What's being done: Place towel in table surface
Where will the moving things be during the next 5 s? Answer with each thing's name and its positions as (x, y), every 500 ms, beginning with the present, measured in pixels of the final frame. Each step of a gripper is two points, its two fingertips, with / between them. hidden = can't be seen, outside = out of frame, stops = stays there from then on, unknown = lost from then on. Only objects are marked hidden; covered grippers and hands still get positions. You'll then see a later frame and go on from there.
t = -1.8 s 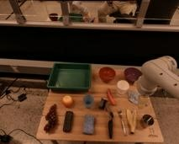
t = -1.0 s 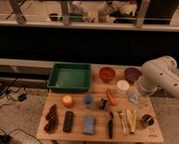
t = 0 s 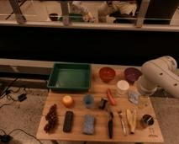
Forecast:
robot's right gripper: (140, 105)/(135, 85) (140, 105)/(135, 85) (140, 105)/(135, 85) (139, 99)/(136, 80) (138, 97)/(137, 79) (137, 96)/(137, 80) (136, 95)/(136, 80) (140, 99)/(141, 84) (142, 100)/(144, 87) (140, 101)/(144, 89) (139, 102)/(141, 90)

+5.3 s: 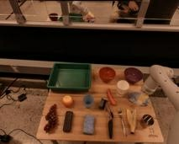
light blue towel: (138, 99) (138, 99) (138, 99) (138, 98) (139, 98) (141, 94) (143, 91) (145, 88) (145, 89) (144, 91) (143, 92)
robot's right gripper: (138, 103)/(141, 91) (138, 104)/(140, 92) (138, 104)/(140, 93) (138, 100)/(139, 96) (139, 99)/(140, 96) (141, 96)/(141, 92) (144, 89)/(145, 86) (146, 87)/(147, 83) (144, 89)/(145, 85) (143, 92)/(144, 88) (142, 93)/(143, 90)

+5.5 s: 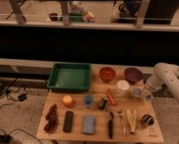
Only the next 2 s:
light blue towel: (143, 94) (141, 95) (140, 96) stops
robot's right gripper: (142, 94)/(143, 91) (141, 95)/(142, 91) (141, 96)/(141, 92) (140, 99)/(142, 88) (140, 99)/(142, 88)

